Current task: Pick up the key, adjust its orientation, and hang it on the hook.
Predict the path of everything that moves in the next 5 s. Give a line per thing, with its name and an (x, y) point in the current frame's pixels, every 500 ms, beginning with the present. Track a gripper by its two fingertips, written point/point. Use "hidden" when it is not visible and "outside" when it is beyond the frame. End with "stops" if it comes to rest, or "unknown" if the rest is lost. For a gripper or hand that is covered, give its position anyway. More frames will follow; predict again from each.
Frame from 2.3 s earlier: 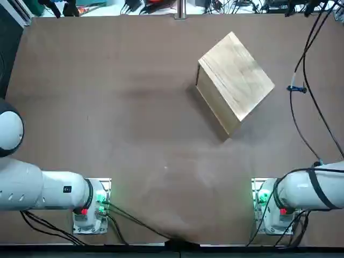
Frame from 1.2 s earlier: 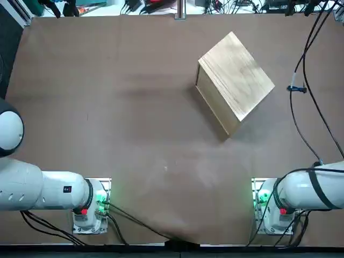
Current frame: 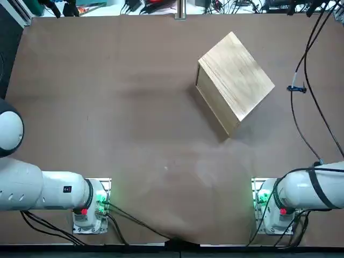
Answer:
right gripper: (289, 15)/(308, 16) (300, 16)/(318, 25) (314, 18)/(329, 33) (319, 28)/(331, 45) (314, 45)/(323, 62) (306, 62)/(312, 79) (298, 72)/(304, 90) (294, 78)/(299, 94) (290, 81)/(296, 96) (288, 83)/(293, 98) (287, 84)/(292, 98)

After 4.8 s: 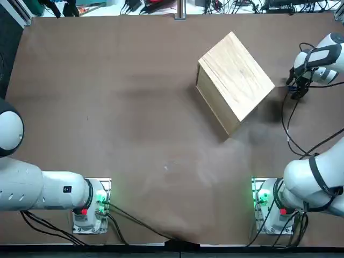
key with blue strap: (297, 89) (297, 89) (295, 89) (294, 89) (293, 87) (292, 83) (290, 71) (290, 61) (287, 53) (280, 45) (270, 39)
right gripper: (287, 84)/(292, 98) (287, 84)/(292, 98) (288, 86)/(291, 95) (288, 89)/(290, 94) (288, 89)/(289, 92) (286, 85)/(288, 87) (286, 74)/(288, 77) (286, 65)/(288, 67) (285, 57)/(287, 60) (280, 52)/(282, 55) (273, 47)/(276, 49)

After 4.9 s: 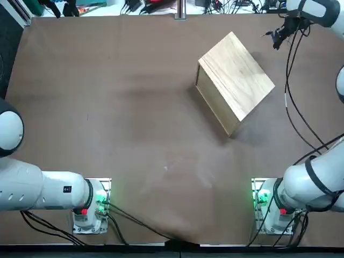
key with blue strap: (271, 39) (263, 39) (256, 39) (251, 41) (247, 41) (244, 40) (242, 41) (241, 41) (240, 42) (240, 43) hidden
right gripper: (275, 47)/(277, 49) (268, 47)/(270, 48) (262, 46)/(264, 47) (257, 47)/(259, 49) (253, 46)/(255, 49) (250, 46)/(252, 48) (247, 46)/(249, 48) (246, 47)/(248, 49) stops

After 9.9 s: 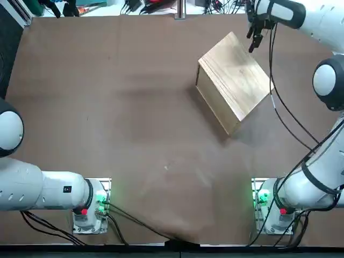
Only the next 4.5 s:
right gripper: (248, 38)/(250, 52) (257, 32)/(263, 40) (266, 27)/(276, 29) (274, 22)/(288, 18) (280, 16)/(297, 15) (285, 14)/(304, 13) (289, 14)/(308, 13) stops

